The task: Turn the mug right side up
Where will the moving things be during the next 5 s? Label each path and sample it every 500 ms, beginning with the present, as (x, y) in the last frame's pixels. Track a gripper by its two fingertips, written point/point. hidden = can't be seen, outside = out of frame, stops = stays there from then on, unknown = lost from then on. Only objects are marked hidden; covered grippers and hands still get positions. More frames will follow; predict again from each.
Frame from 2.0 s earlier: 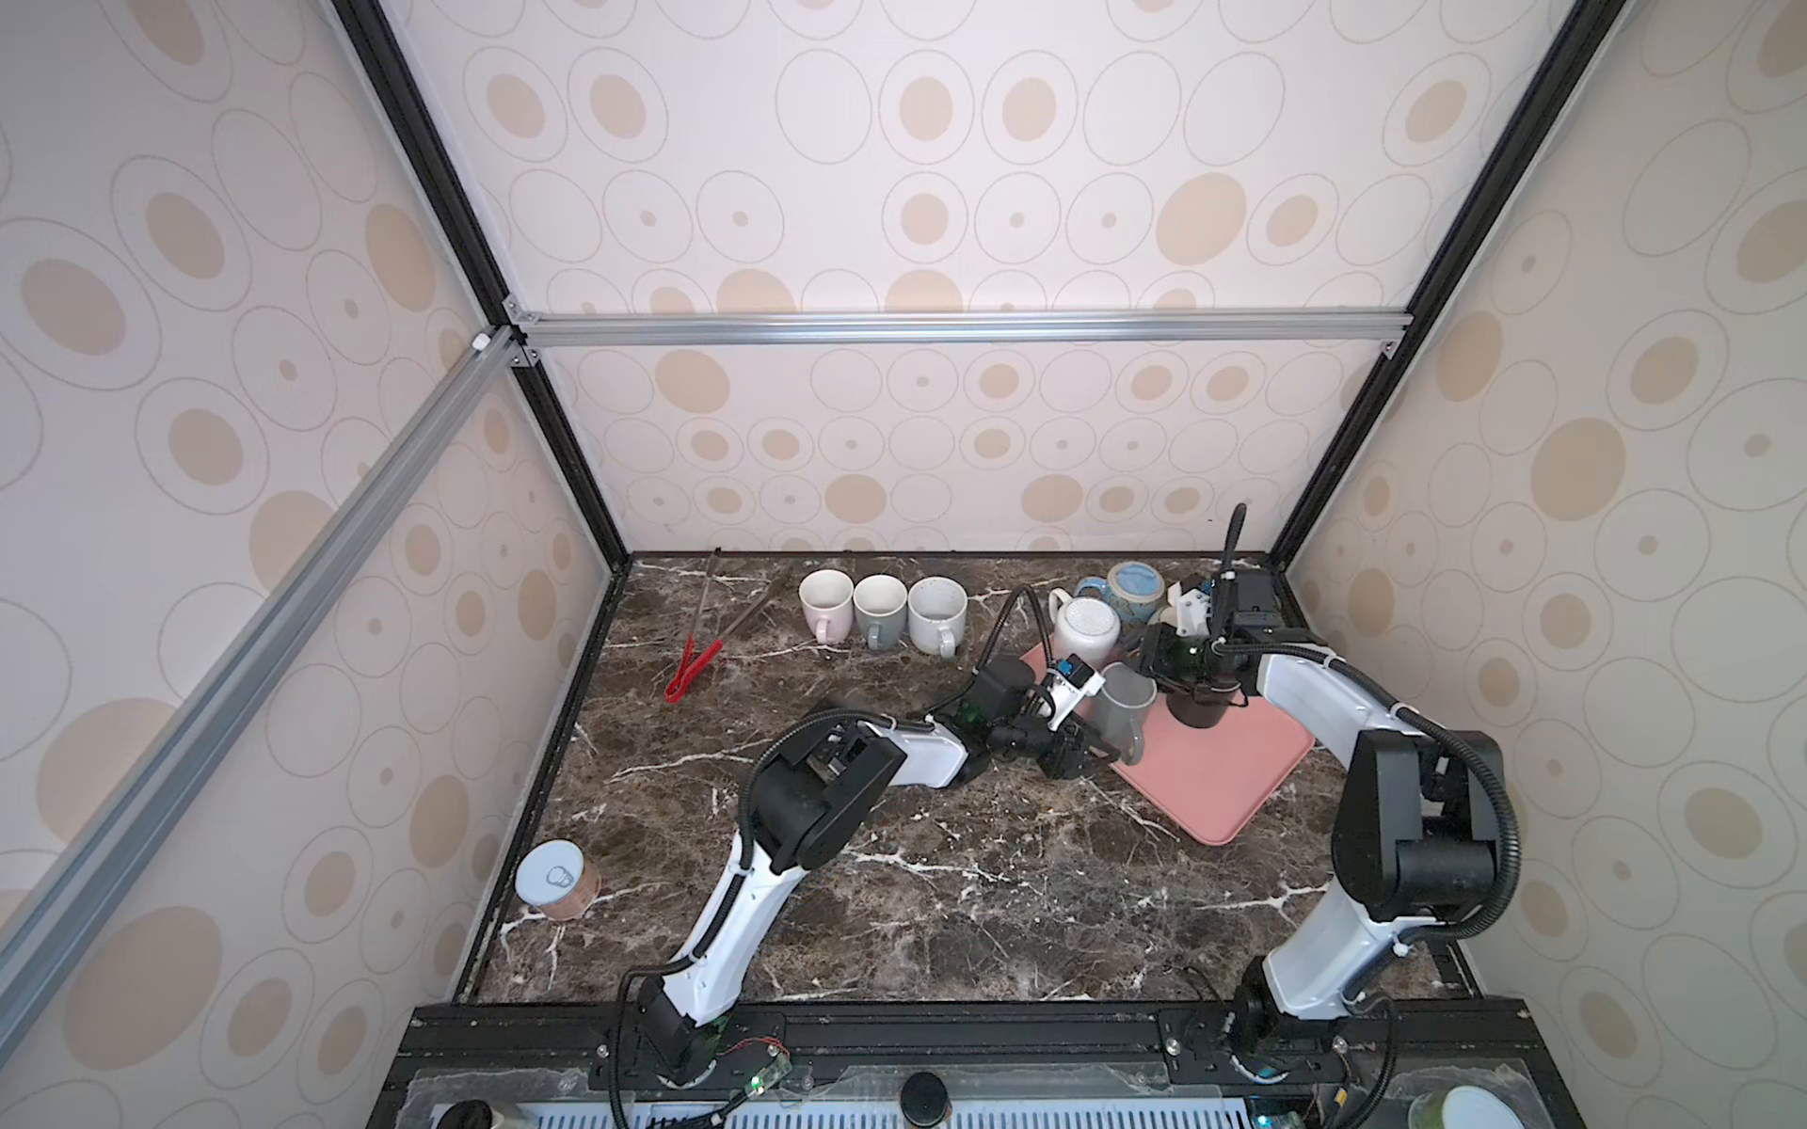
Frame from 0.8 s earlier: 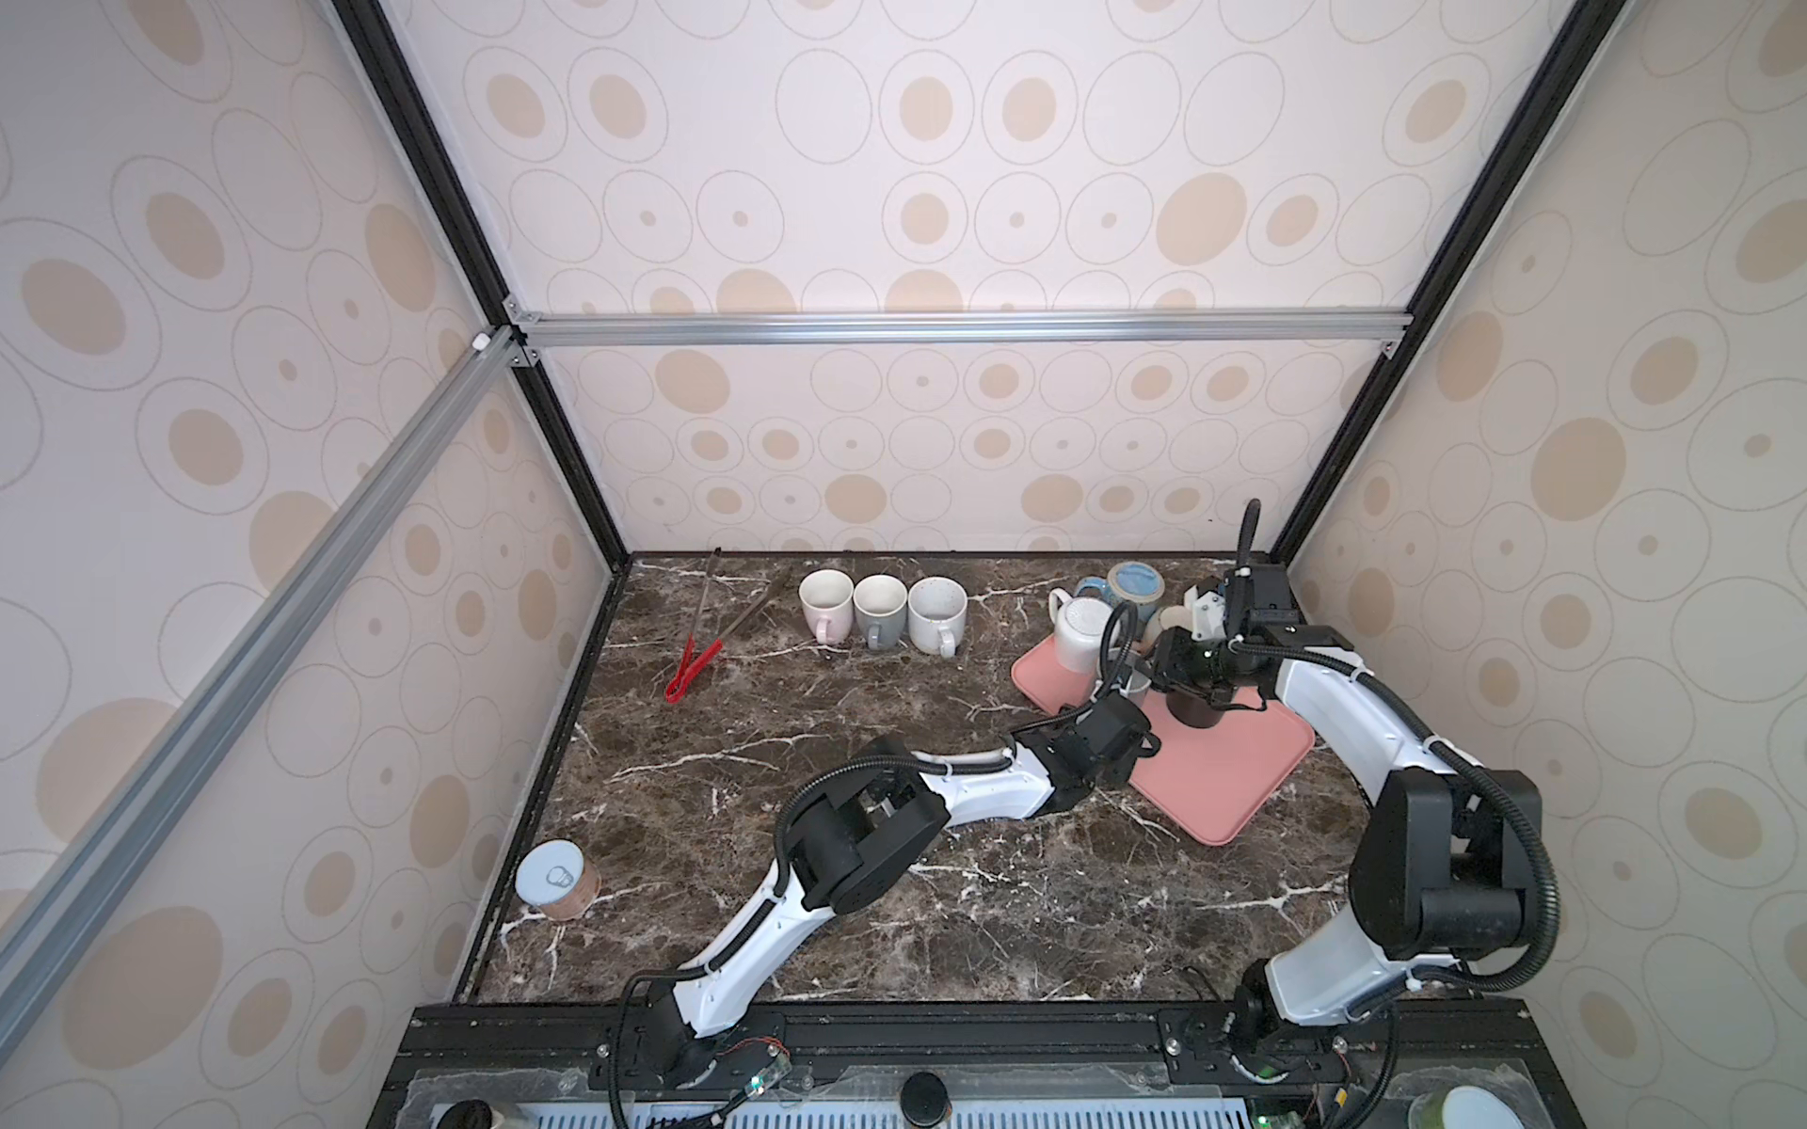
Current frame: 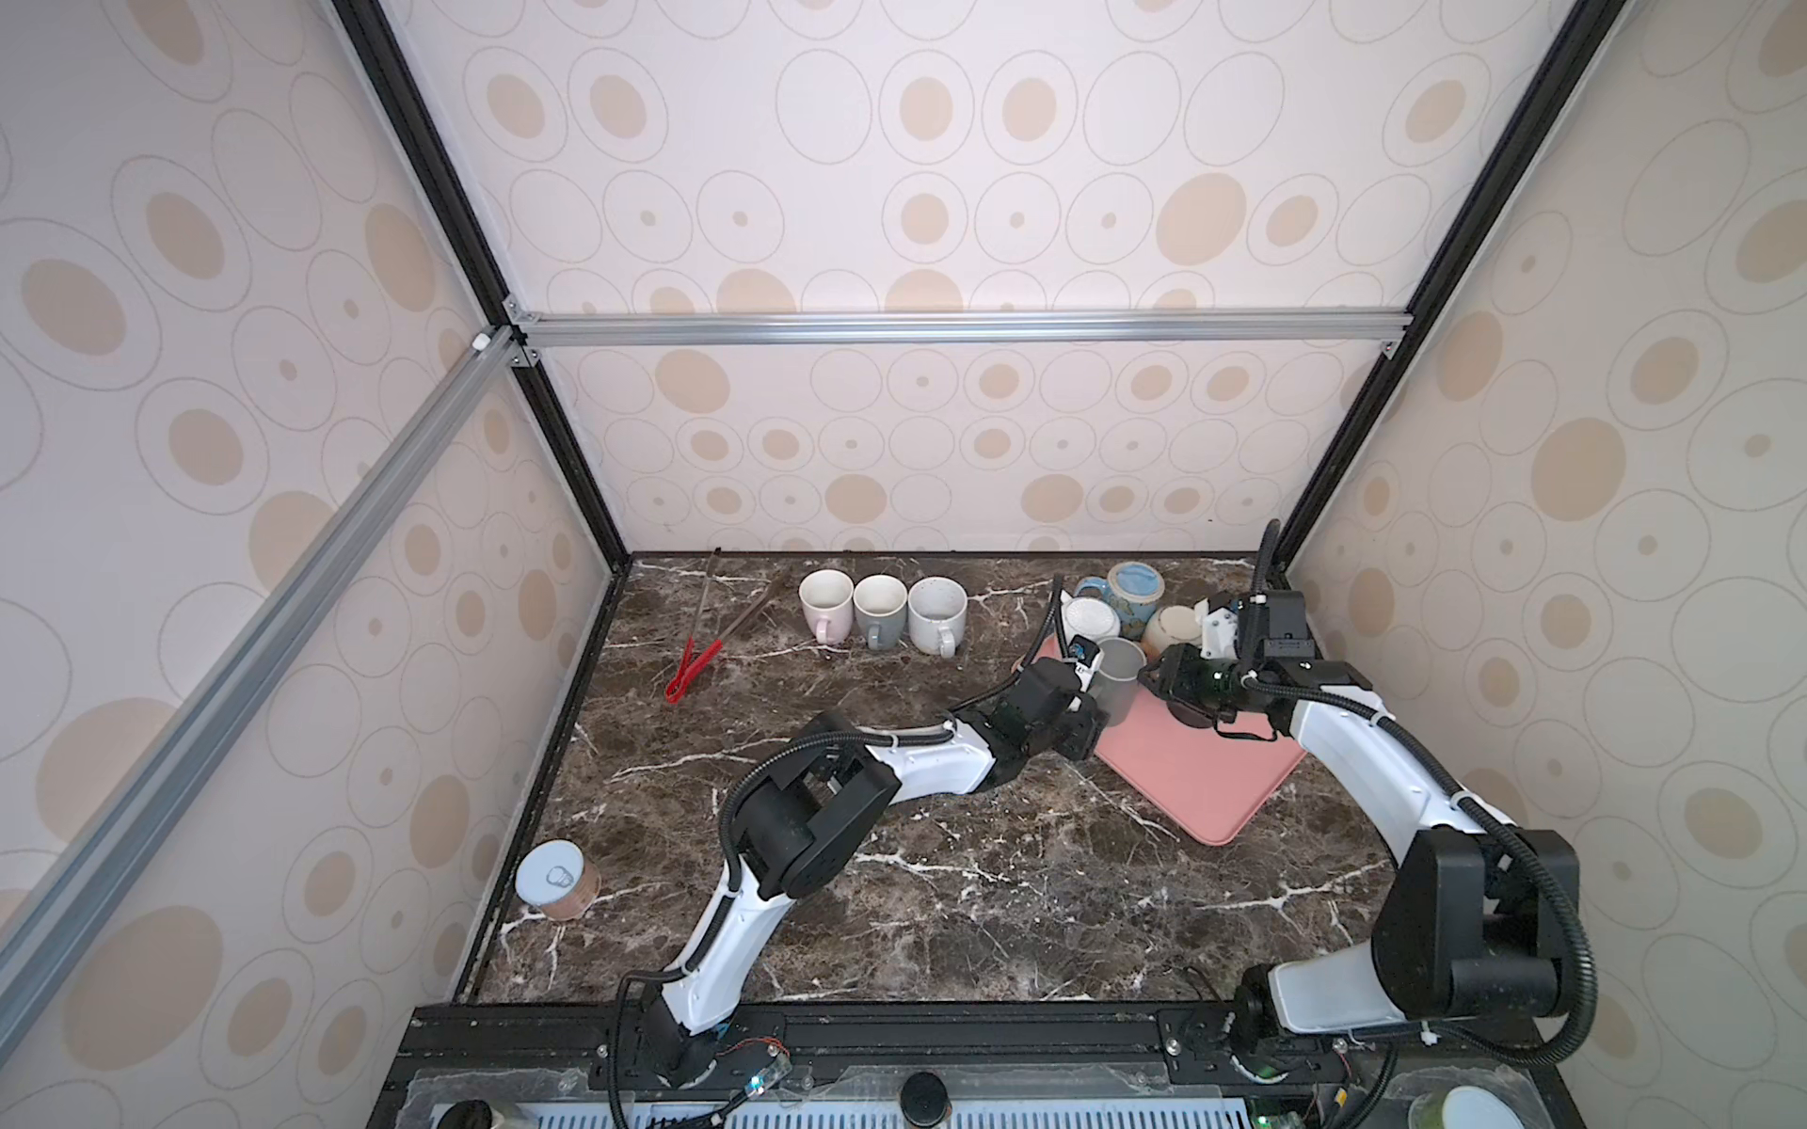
gray mug: (1112, 680) (1112, 680) (1109, 678) (1084, 657) (1043, 597) (1006, 544) (990, 526) (982, 524) (970, 530) (959, 564) (958, 621)
robot's left gripper: (1070, 695)/(1107, 712) (1077, 687)/(1105, 700) (1085, 695)/(1091, 699) (1066, 697)/(1072, 700) (1032, 629)/(1037, 630) (991, 572)/(995, 573) (979, 573)/(981, 574) (978, 572)/(979, 573) (973, 580)/(978, 582) (932, 611)/(943, 610) (885, 673)/(904, 669)
robot's right gripper: (1142, 675)/(1164, 686) (1138, 684)/(1160, 696) (1133, 703)/(1153, 716) (1134, 698)/(1149, 712) (1093, 665)/(1103, 679) (1022, 625)/(1026, 633) (997, 601)/(995, 606) (989, 577)/(986, 580) (978, 578)/(977, 579) (970, 587)/(970, 589) (992, 645)/(997, 647)

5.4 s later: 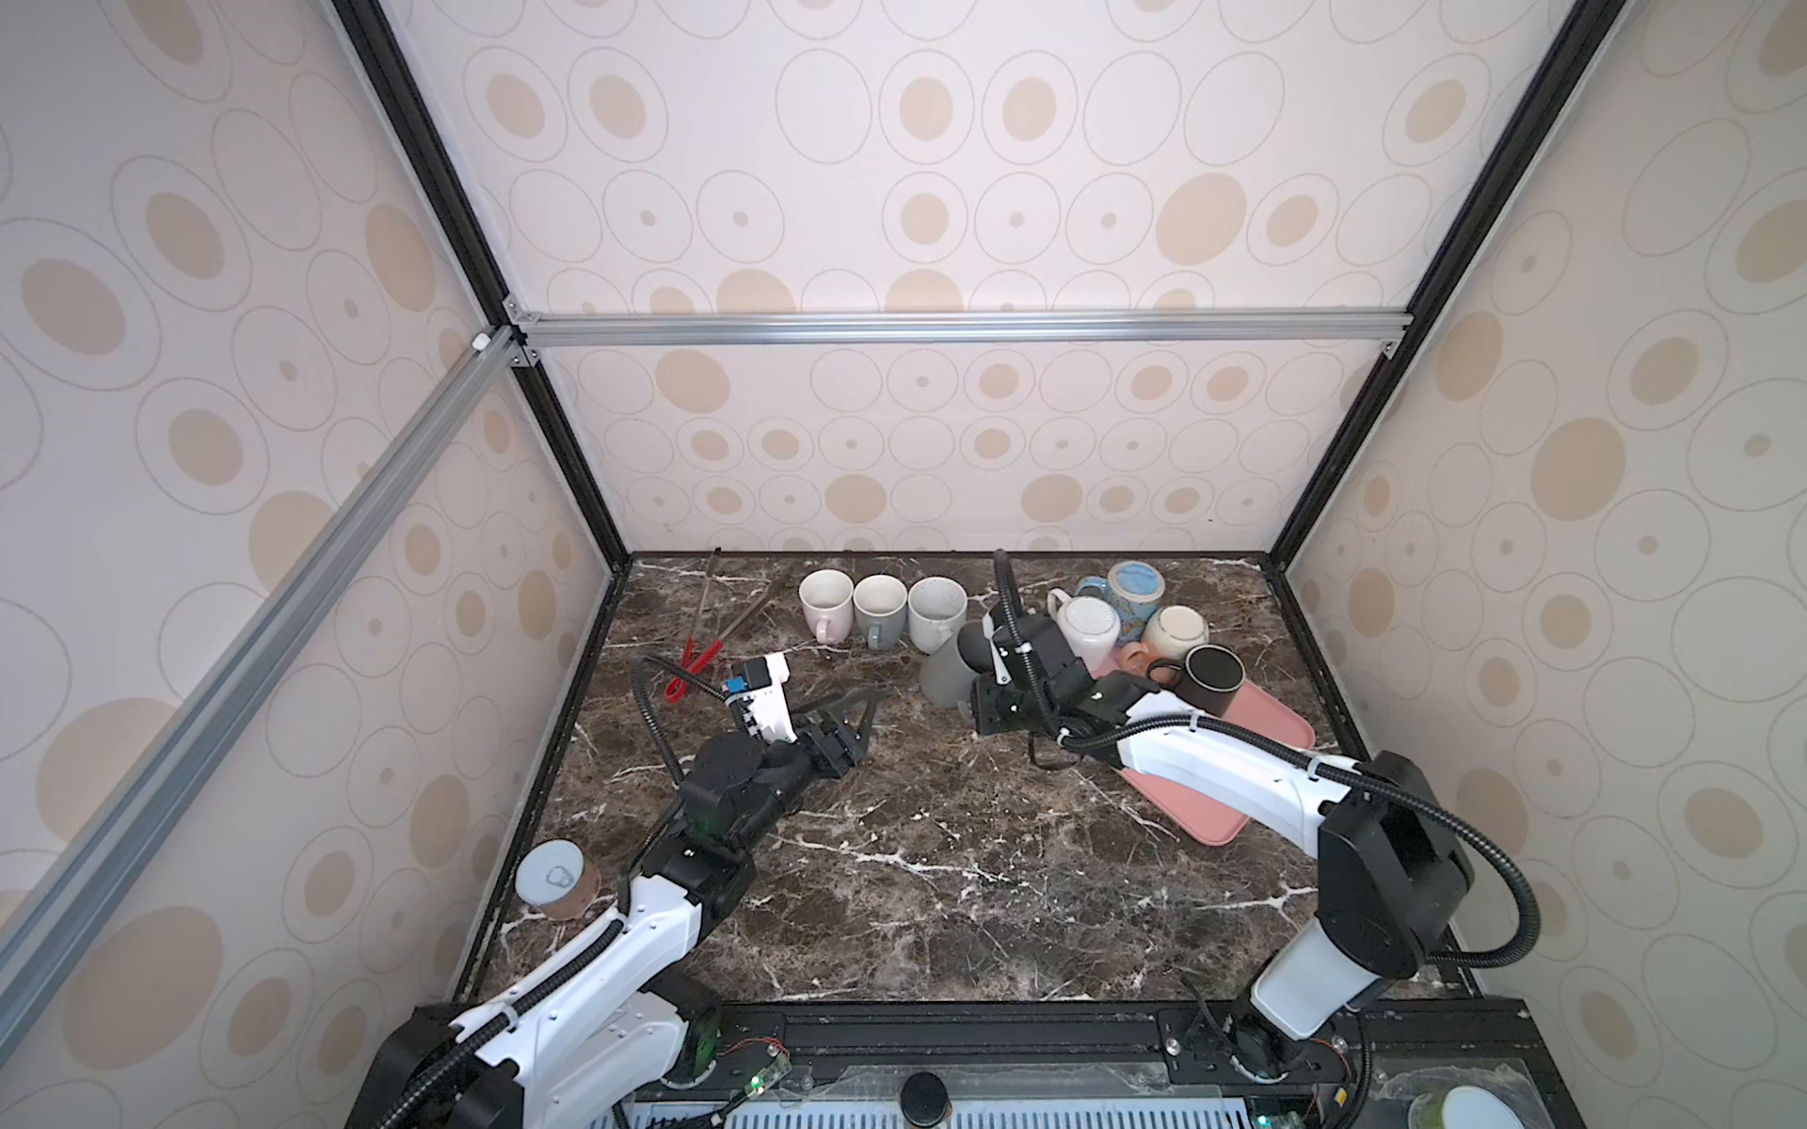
gray mug: (957, 666) (964, 704) (965, 726) (954, 708) stops
black mug: (1200, 686) (1200, 686) (1200, 686) (1200, 686) (1200, 686) (1200, 690) (1200, 712) (1186, 731) stops
robot's left gripper: (843, 697)/(873, 690) (815, 717)/(853, 711) (816, 719)/(854, 712) (831, 716)/(864, 712) (879, 692)/(911, 693) (980, 687)/(1012, 698) (1029, 696)/(1056, 713) (1070, 707)/(1095, 739) (1115, 730)/(1139, 767) (1154, 714)/(1177, 747) (1164, 730)/(1169, 737)
robot's right gripper: (976, 693)/(983, 692) (985, 730)/(991, 728) (962, 740)/(983, 731) (967, 708)/(1002, 695) (1190, 616)/(1234, 620) (1220, 633)/(1260, 641) (1201, 662)/(1230, 667) (1142, 684)/(1167, 684) (1208, 673)/(1235, 686) (1202, 690)/(1225, 707) (1193, 696)/(1216, 712)

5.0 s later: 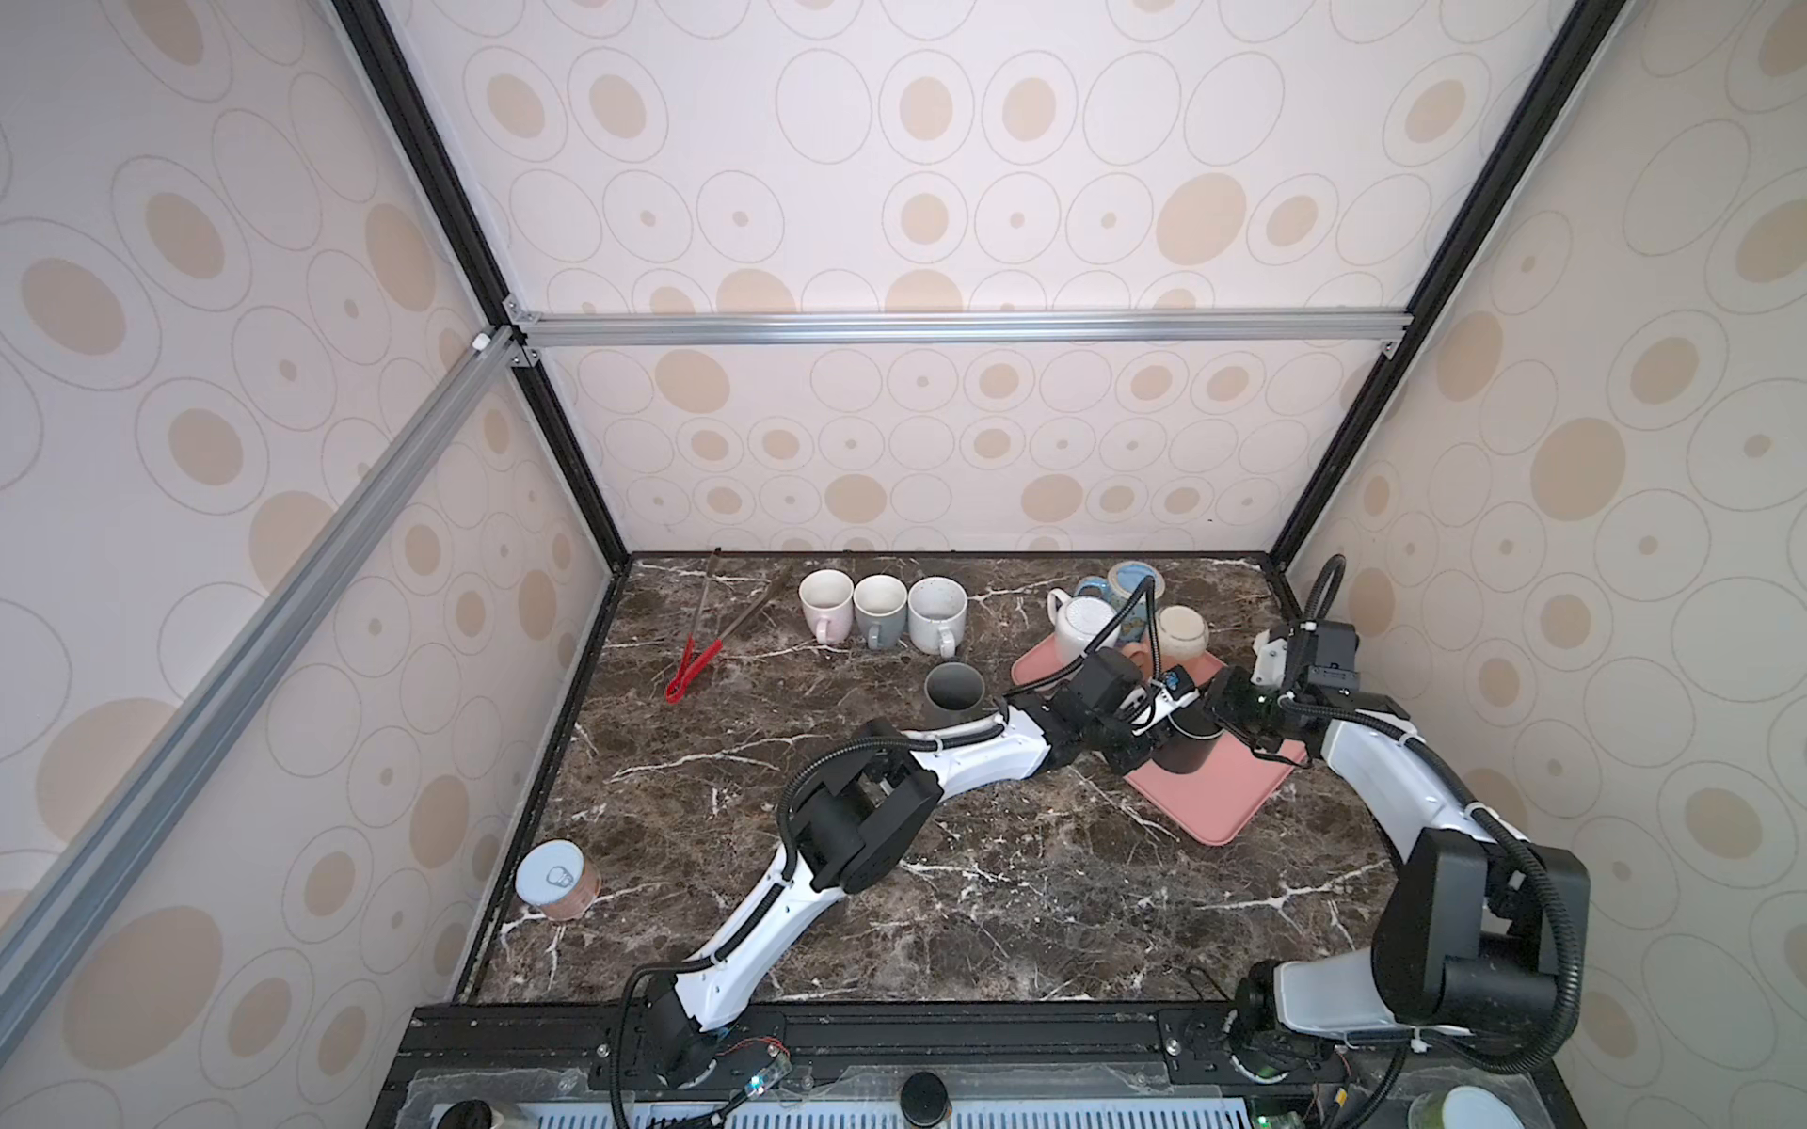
black mug: (1186, 731) (1167, 718) (1129, 677) (1116, 610) (1111, 527) (1073, 500) (1038, 481) (1021, 478) (1008, 474) (977, 485) (933, 537)
robot's left gripper: (1164, 730)/(1168, 737) (1158, 724)/(1163, 730) (1080, 674)/(1086, 676) (1099, 635)/(1104, 636) (1082, 546)/(1085, 548) (1034, 536)/(1037, 538) (1006, 526)/(1007, 528) (1002, 526)/(1003, 527) (973, 535)/(975, 537) (916, 562)/(932, 572) (819, 631)/(855, 634)
robot's right gripper: (1194, 696)/(1216, 712) (1199, 679)/(1222, 696) (1192, 665)/(1209, 682) (1166, 662)/(1180, 677) (1148, 613)/(1159, 626) (1083, 573)/(1086, 580) (1042, 544)/(1037, 546) (1016, 531)/(1013, 531) (993, 537)/(990, 537) (987, 520)/(984, 520) (897, 601)/(899, 602)

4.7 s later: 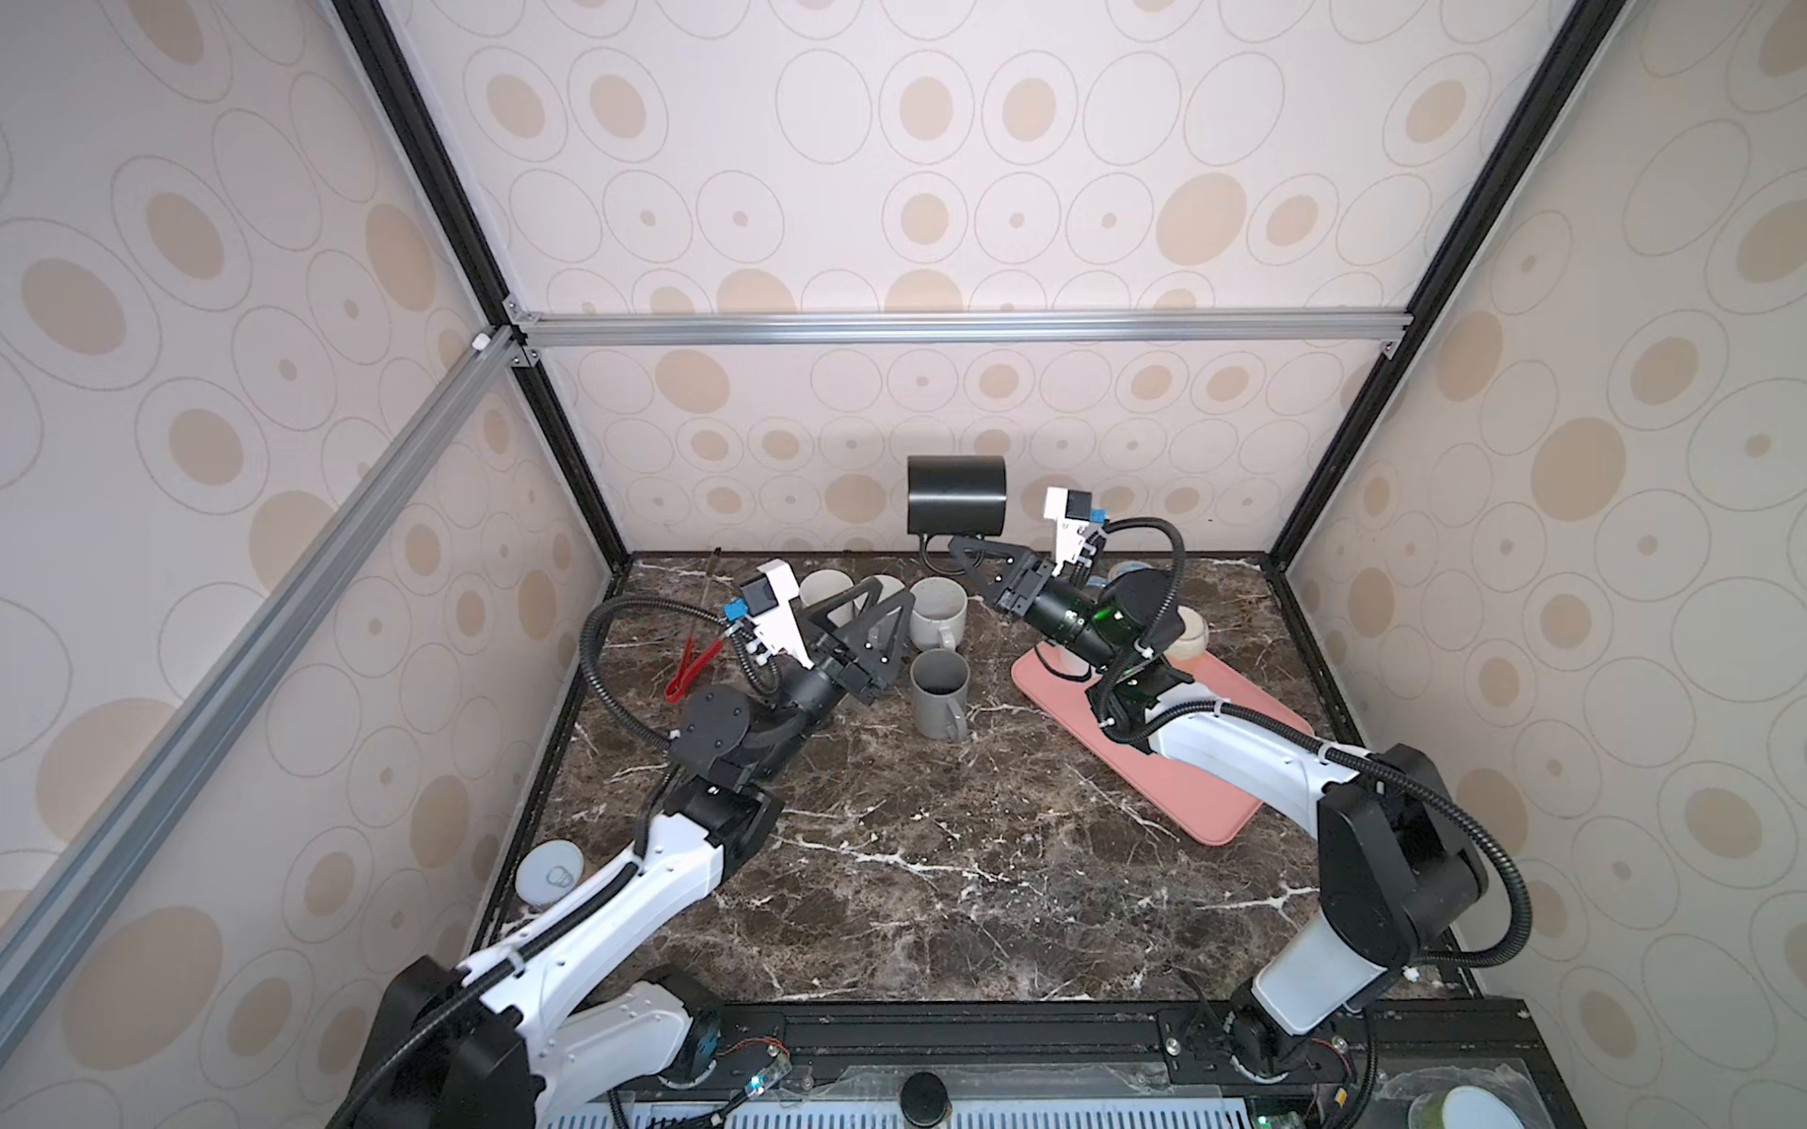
black mug: (954, 497) (915, 572) (875, 647) (836, 723) (869, 713) (880, 705) stops
robot's left gripper: (880, 584)/(905, 593) (794, 669)/(832, 669) (765, 699)/(805, 696) (756, 703)/(797, 700) (751, 711)/(792, 707) (750, 712)/(794, 708) (760, 711)/(805, 706) (831, 686)/(867, 686) (928, 651)/(962, 657) (954, 657)/(987, 664) (957, 658)/(990, 665)
robot's right gripper: (952, 545)/(952, 546) (855, 661)/(858, 662) (831, 745)/(837, 743) (849, 749)/(857, 745) (885, 738)/(893, 734) (883, 731)/(907, 720) (868, 686)/(902, 673) (1099, 583)/(1135, 589) (1176, 608)/(1209, 620) (1199, 597)/(1224, 608) (1187, 603)/(1201, 609)

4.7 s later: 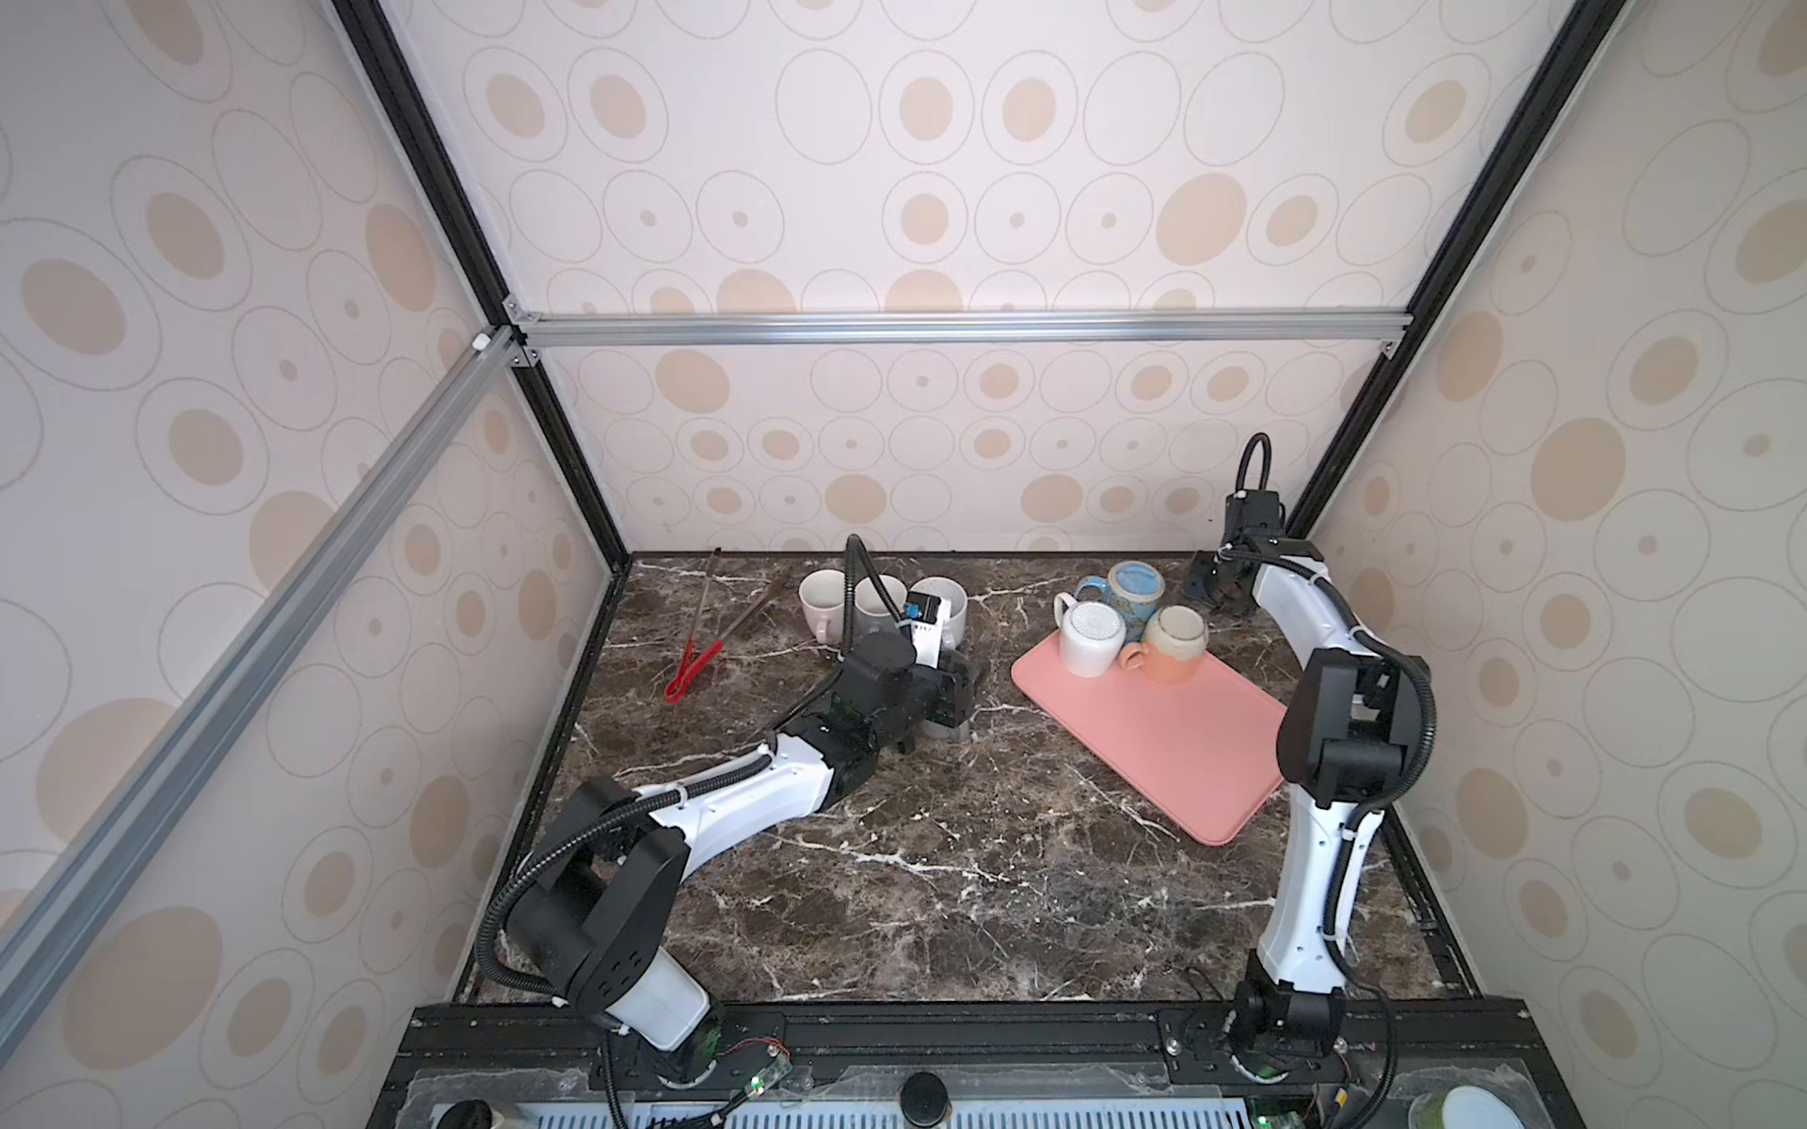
peach and cream mug: (1172, 644) (1163, 658) (1146, 675) (1140, 684) (1134, 693) (1132, 694) (1132, 694) (1117, 676) (1116, 621) (1114, 549) (1049, 485)
robot's left gripper: (957, 658)/(990, 665) (962, 660)/(994, 668) (1025, 675)/(1057, 697) (1063, 679)/(1095, 710) (1084, 687)/(1116, 718) (1100, 707)/(1113, 719) (1103, 709)/(1110, 715) (1090, 709)/(1097, 713) (1094, 660)/(1099, 661) (1095, 586)/(1099, 586) (1037, 530)/(1039, 531)
robot's right gripper: (1190, 590)/(1214, 600) (1180, 614)/(1190, 617) (1153, 628)/(1157, 629) (1128, 644)/(1131, 645) (1123, 645)/(1126, 646) (1122, 645)/(1124, 646) (1121, 624)/(1136, 631) (1151, 594)/(1169, 604) (1169, 587)/(1184, 599) (1176, 547)/(1184, 554) (1074, 555)/(1079, 556)

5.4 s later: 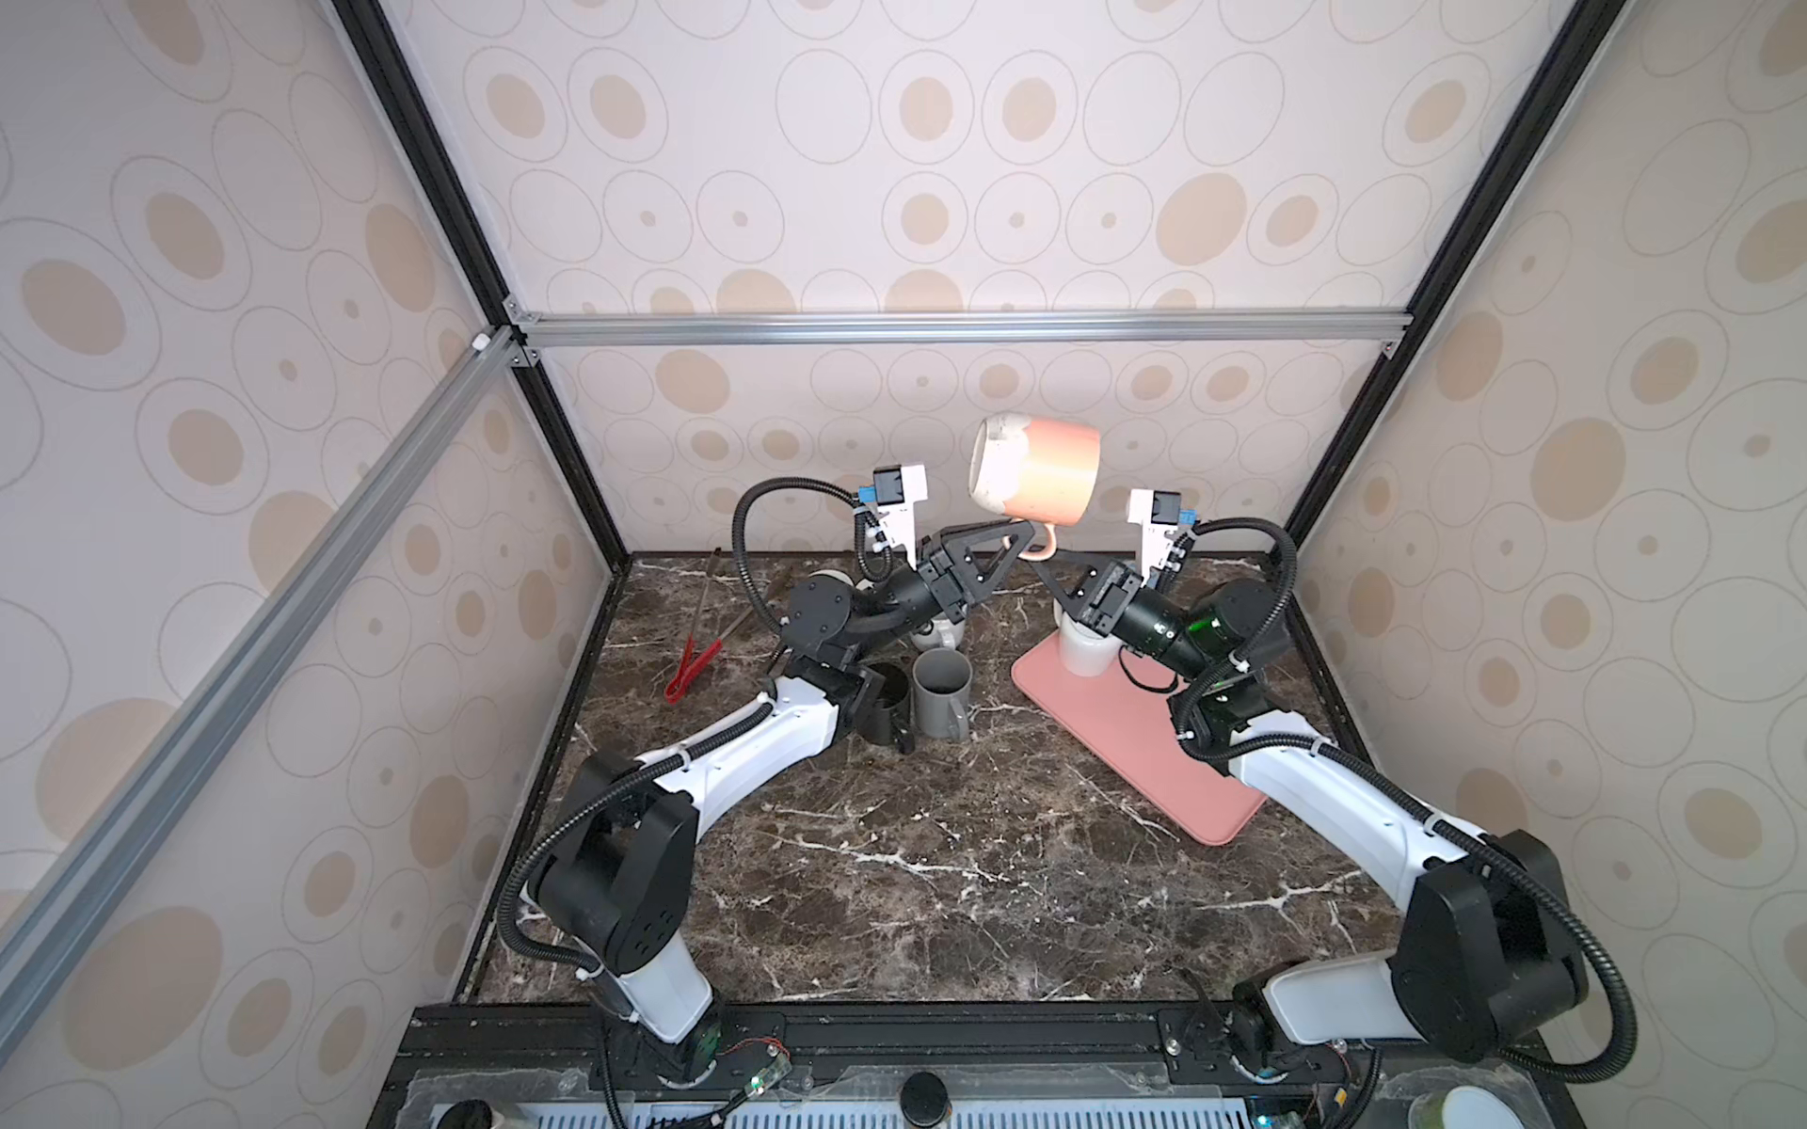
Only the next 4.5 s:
peach and cream mug: (1033, 471) (1011, 471) (1001, 470) (991, 469) (983, 467) (973, 469) (969, 471) (917, 515) (845, 587) (808, 632)
robot's left gripper: (1024, 526)/(1025, 528) (1005, 526)/(1006, 528) (1004, 527)/(1005, 529) (998, 525)/(998, 526) (990, 527)/(992, 533) (978, 530)/(984, 538) (952, 558)/(959, 564) (846, 592)/(859, 594) (782, 651)/(800, 646) (734, 679)/(762, 670)
robot's right gripper: (1029, 556)/(1029, 555) (1023, 567)/(1022, 562) (1020, 549)/(1017, 545) (1004, 534)/(1002, 532) (994, 533)/(992, 532) (985, 531)/(982, 532) (978, 530)/(976, 531) (928, 564)/(927, 566) (862, 634)/(863, 636) (828, 694)/(830, 695)

